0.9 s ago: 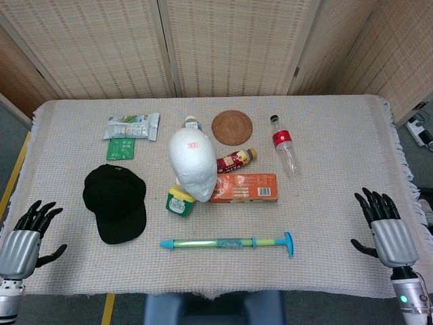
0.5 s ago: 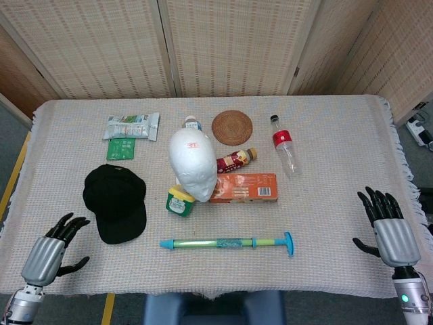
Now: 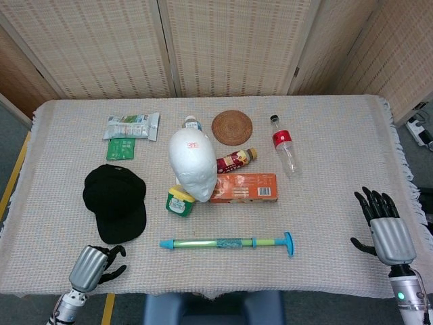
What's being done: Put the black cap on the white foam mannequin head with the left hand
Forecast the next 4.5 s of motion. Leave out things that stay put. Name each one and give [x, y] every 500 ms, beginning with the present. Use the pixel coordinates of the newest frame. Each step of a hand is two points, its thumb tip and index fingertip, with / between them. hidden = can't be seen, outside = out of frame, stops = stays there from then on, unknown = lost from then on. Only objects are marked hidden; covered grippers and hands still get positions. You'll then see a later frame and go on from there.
black baseball cap: [116, 202] [116, 202] [115, 202] [111, 195] [105, 163] [111, 126] [165, 136] [188, 157] [191, 165] [191, 167]
left robot hand: [125, 266]/[124, 255] [137, 255]/[139, 242] [126, 240]/[127, 230] [112, 224]/[112, 217] [100, 192]/[97, 187] [103, 159]/[100, 153] [157, 172]/[157, 166] [179, 193]/[180, 188] [159, 203]/[157, 185] [96, 222]/[85, 181]
right robot hand: [351, 239]/[354, 192] [349, 240]/[352, 193] [348, 243]/[349, 196] [346, 246]/[347, 198] [345, 247]/[344, 200] [344, 248]/[343, 201] [347, 247]/[348, 200] [350, 248]/[352, 200] stops

